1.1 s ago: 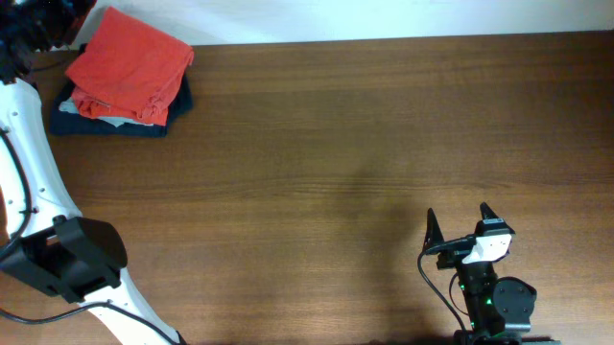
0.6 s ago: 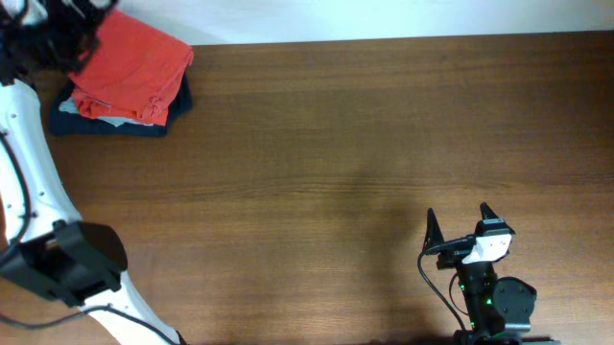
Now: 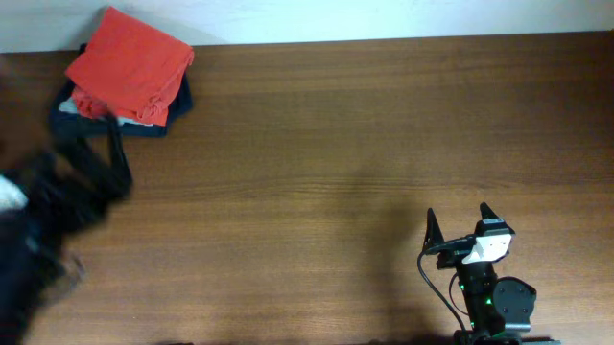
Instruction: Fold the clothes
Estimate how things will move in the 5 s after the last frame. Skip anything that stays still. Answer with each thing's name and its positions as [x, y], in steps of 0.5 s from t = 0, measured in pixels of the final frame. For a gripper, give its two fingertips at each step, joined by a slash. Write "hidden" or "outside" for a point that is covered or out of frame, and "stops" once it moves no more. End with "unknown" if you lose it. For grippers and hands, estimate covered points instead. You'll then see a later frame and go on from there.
robot's left gripper: [52, 152]/[110, 115] [137, 205]/[178, 179] [147, 217]/[187, 199] [150, 231]/[195, 217] [149, 223]/[201, 219] [155, 219]/[209, 221] stops

